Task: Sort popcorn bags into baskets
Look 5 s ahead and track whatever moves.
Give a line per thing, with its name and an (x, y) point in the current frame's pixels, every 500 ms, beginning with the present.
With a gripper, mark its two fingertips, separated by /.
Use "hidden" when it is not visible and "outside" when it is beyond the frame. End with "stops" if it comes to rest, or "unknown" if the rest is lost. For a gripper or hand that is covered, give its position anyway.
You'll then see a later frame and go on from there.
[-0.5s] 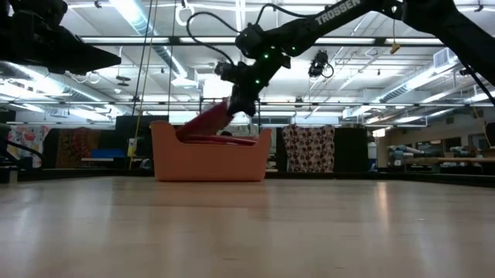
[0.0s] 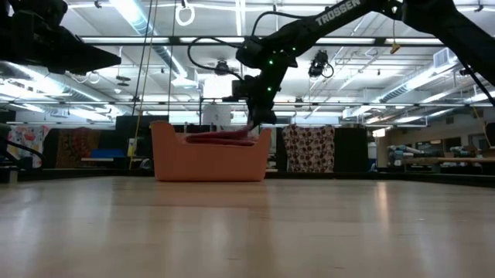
robot's left gripper: (120, 60)/(118, 59) (120, 60)/(118, 59) (117, 42)/(115, 40) (118, 45)/(116, 44) (118, 46)/(116, 45) (118, 46)/(116, 45) (118, 46)/(116, 45) (118, 31)/(116, 29) (114, 9)/(113, 8) outside (107, 4)/(104, 3)
robot's right gripper: (247, 128)/(247, 127) (255, 123)/(254, 119) (275, 113)/(276, 112) (292, 134)/(293, 133) (319, 117)/(321, 118) (336, 98)/(337, 101) (356, 79)/(357, 84) (367, 79)/(367, 83) (368, 73)/(368, 77) stops

